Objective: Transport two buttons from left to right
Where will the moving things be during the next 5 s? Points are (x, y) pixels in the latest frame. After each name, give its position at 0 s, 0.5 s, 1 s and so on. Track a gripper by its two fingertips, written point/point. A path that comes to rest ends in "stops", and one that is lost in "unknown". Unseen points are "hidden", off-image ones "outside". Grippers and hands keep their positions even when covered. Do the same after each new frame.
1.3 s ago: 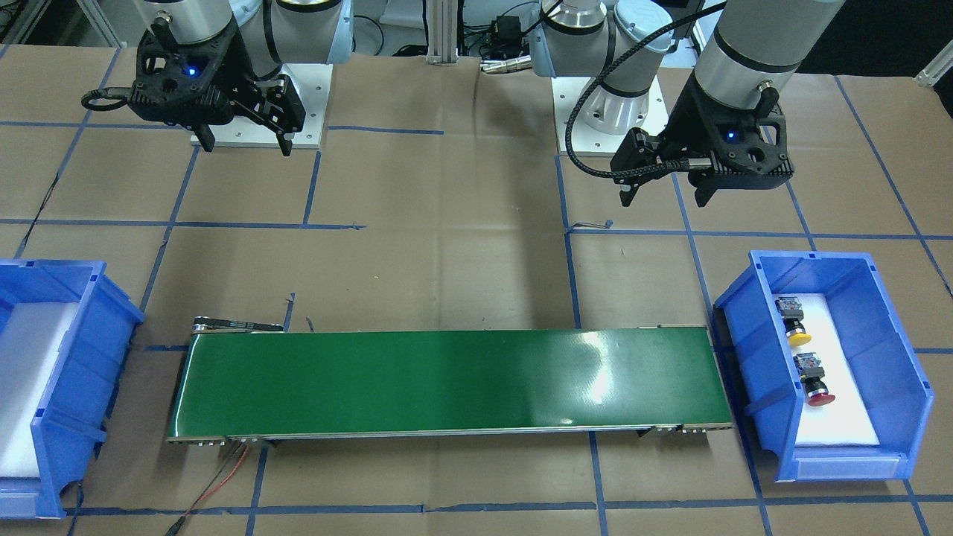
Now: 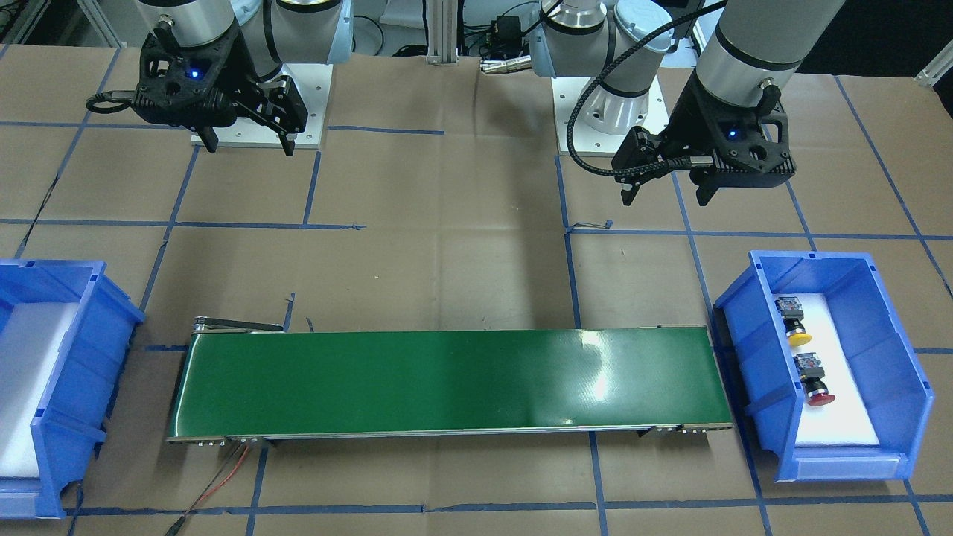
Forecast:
robot's left gripper: (696, 202)/(628, 202) (731, 205)/(662, 204) (850, 207)/(787, 209) (904, 228)/(845, 231) (902, 268)/(845, 270) (875, 288)/(821, 291) (845, 304)/(794, 307) (827, 310)/(778, 311) (823, 313)/(774, 313) (819, 316)/(771, 317) (816, 322)/(769, 322)

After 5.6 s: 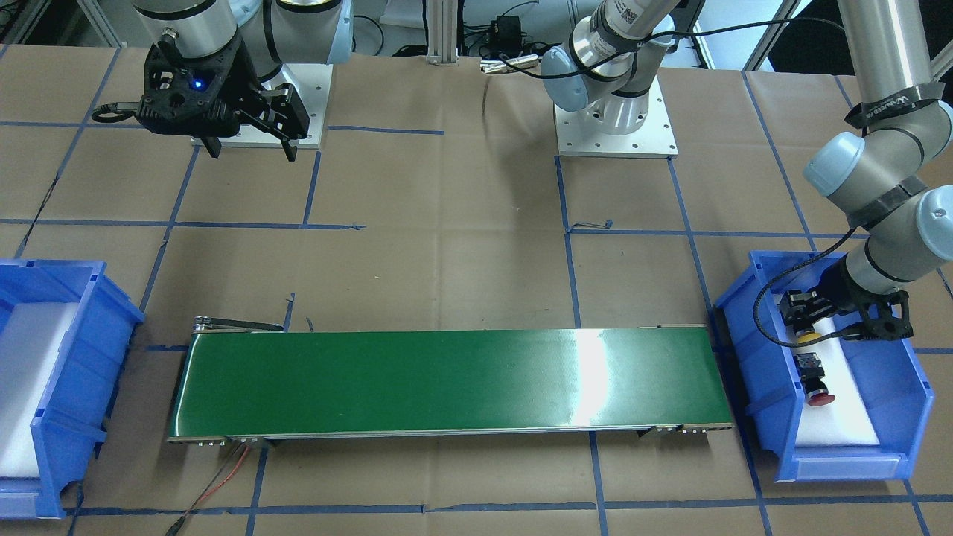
yellow push button: (800, 320) (823, 318) (845, 316) (868, 314) (791, 337) (707, 362) (672, 369) (657, 370) (642, 370) (628, 371) (613, 371)
robot's left gripper: (811, 319)/(781, 320) (831, 315)/(808, 317) (895, 294)/(869, 296) (882, 310)/(851, 309) (757, 335)/(728, 335) (702, 367)/(675, 367) (680, 365)/(655, 364) (694, 367)/(644, 366) (736, 349)/(670, 347) (774, 285)/(702, 285) (858, 290)/(790, 289)

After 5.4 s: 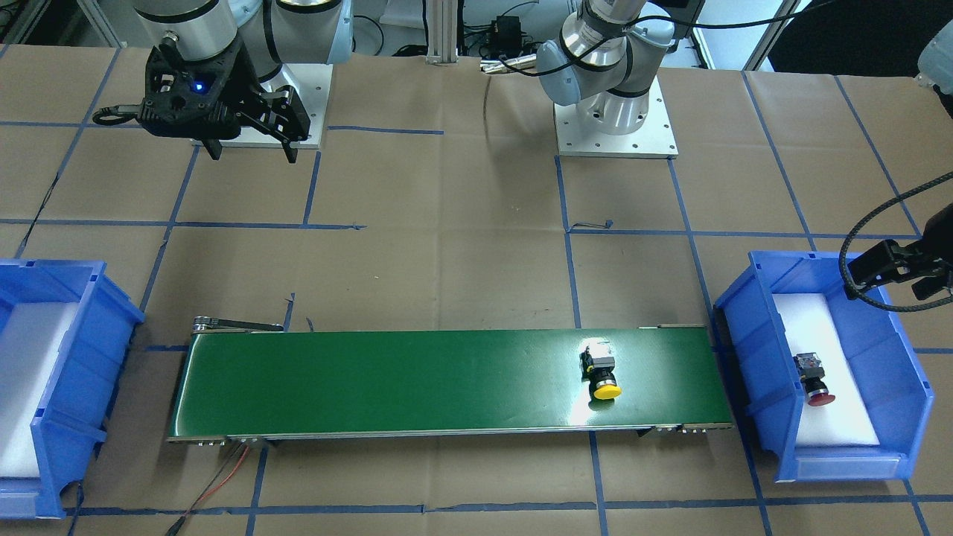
yellow push button: (600, 372) (587, 373) (573, 373) (559, 372) (546, 373) (531, 374) (517, 374) (503, 374) (489, 374) (474, 375) (459, 375)
red push button: (813, 378) (813, 378) (813, 378) (813, 378) (813, 378) (813, 378) (815, 378) (818, 377) (826, 374) (847, 362) (880, 338)
robot's left gripper: (911, 294)/(847, 294) (903, 326)/(844, 325) (882, 360)/(826, 358) (868, 379)/(814, 378) (842, 386)/(791, 385) (840, 386)/(790, 385) (839, 383)/(791, 383) (826, 386)/(805, 386) (836, 381)/(817, 381) (856, 374)/(837, 374) (893, 346)/(872, 346)

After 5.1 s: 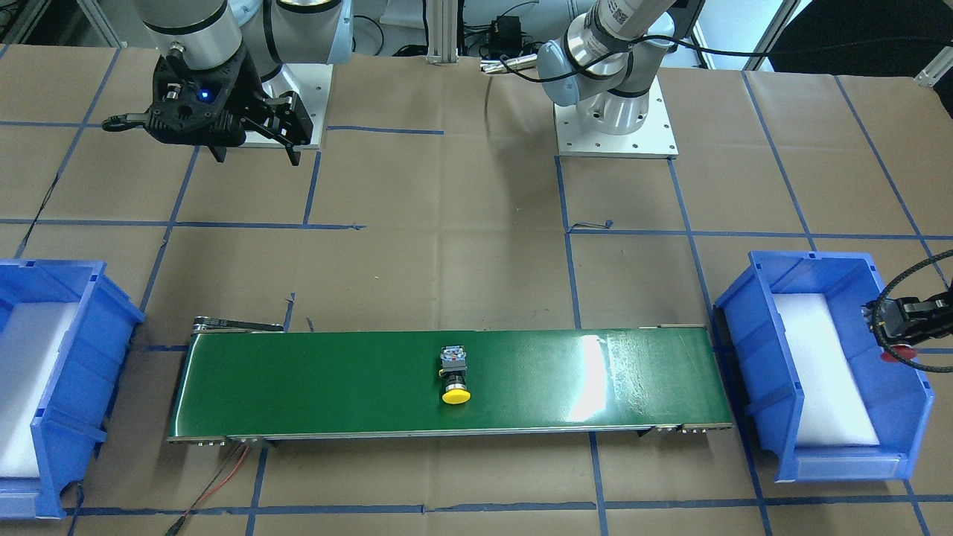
yellow push button: (454, 375) (438, 375) (423, 376) (407, 376) (392, 377) (376, 377) (361, 377) (345, 377) (330, 378) (315, 379) (307, 378)
red push button: (889, 331) (850, 339) (797, 349) (742, 360) (691, 369) (679, 372) (666, 374) (652, 375) (637, 375) (622, 376) (606, 377)
robot's left gripper: (900, 340)/(878, 340) (866, 348)/(843, 347) (781, 357)/(758, 358) (720, 369)/(700, 370) (702, 376)/(683, 377) (718, 380)/(679, 382) (750, 350)/(688, 353) (735, 264)/(669, 269) (702, 204)/(633, 208) (695, 202)/(628, 207) (693, 213)/(626, 218)
robot's right gripper: (296, 163)/(229, 160) (296, 163)/(228, 160) (296, 163)/(229, 160) (296, 164)/(229, 160) (291, 185)/(222, 181) (296, 268)/(229, 265) (310, 336)/(245, 335) (314, 365)/(250, 363) (323, 373)/(261, 371) (333, 374)/(273, 373) (333, 377)/(278, 375)

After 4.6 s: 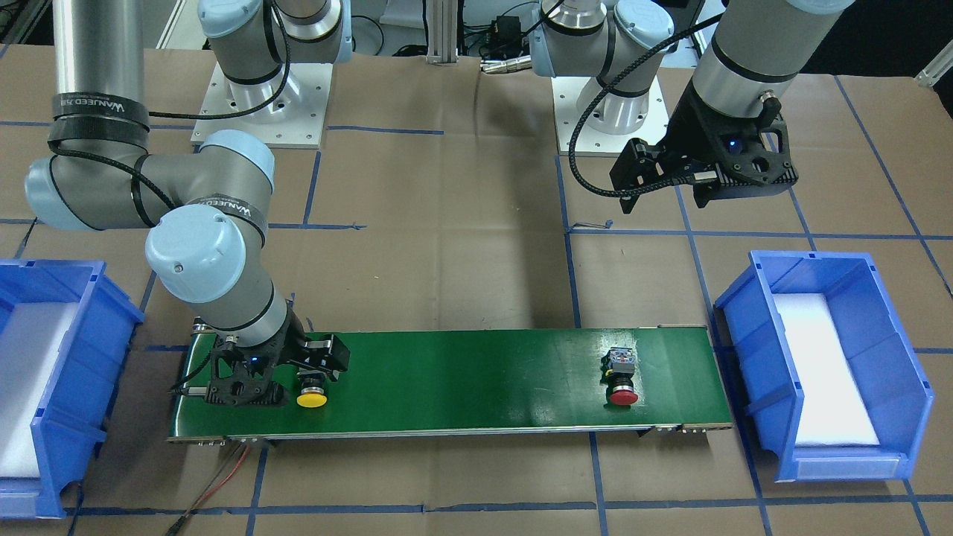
yellow push button: (313, 380) (306, 377) (293, 374) (173, 358) (98, 348) hidden hidden hidden hidden (51, 337) (51, 337)
red push button: (619, 377) (603, 377) (586, 377) (572, 378) (557, 378) (543, 378) (529, 378) (514, 379) (500, 379) (485, 380) (471, 380)
robot's right gripper: (334, 375)/(275, 373) (331, 378)/(281, 376) (312, 373)/(287, 372) (230, 369)/(201, 366) (62, 340)/(29, 337) outside outside (36, 327)/(10, 326) (60, 334)/(36, 332) (71, 337)/(28, 333) (35, 343)/outside

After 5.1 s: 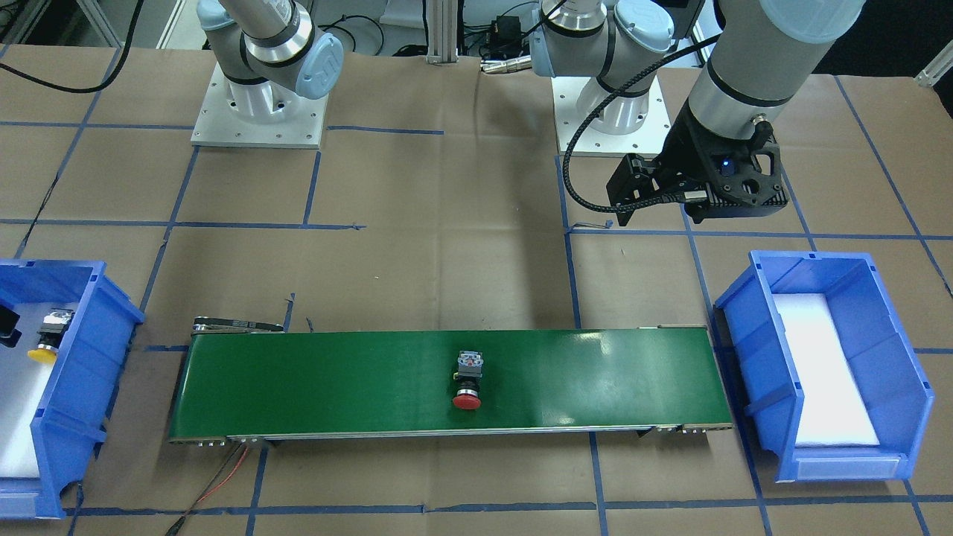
red push button: (468, 380) (452, 381) (436, 381) (421, 381) (405, 381) (389, 382) (373, 383) (357, 383) (342, 385) (325, 391) (309, 397)
robot's right gripper: (15, 342)/outside outside (109, 312)/(27, 309) (228, 298)/(153, 293) (287, 307)/(216, 306) (321, 334)/(256, 331) (334, 362)/(272, 357) (352, 386)/(291, 379) (371, 376)/(313, 367) (368, 372)/(317, 364) (339, 382)/(309, 378)

